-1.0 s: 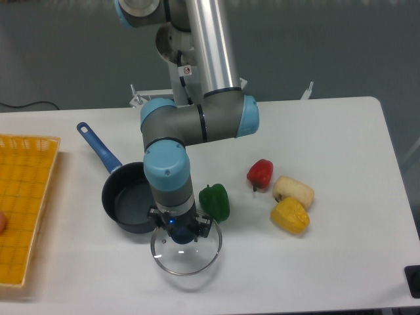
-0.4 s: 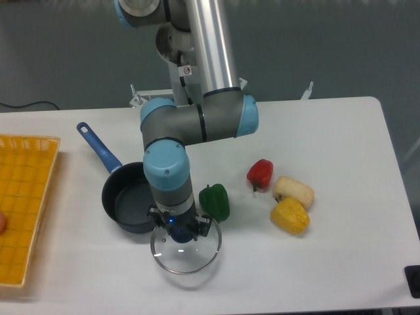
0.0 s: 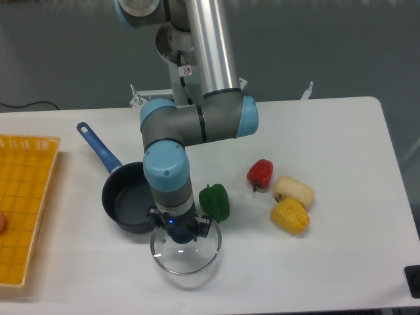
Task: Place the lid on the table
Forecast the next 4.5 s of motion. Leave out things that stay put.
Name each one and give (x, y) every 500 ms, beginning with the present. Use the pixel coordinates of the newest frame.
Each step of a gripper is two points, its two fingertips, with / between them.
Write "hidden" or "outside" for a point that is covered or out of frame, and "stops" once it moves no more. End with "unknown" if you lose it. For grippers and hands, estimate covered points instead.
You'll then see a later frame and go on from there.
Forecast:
gripper: (194, 238)/(174, 234) (193, 238)/(173, 234) (193, 239)/(173, 235) (193, 239)/(173, 235) (192, 239)/(172, 235) (191, 240)/(171, 235) (191, 240)/(171, 235) (191, 240)/(170, 235) (191, 241)/(169, 236) (198, 241)/(164, 233)

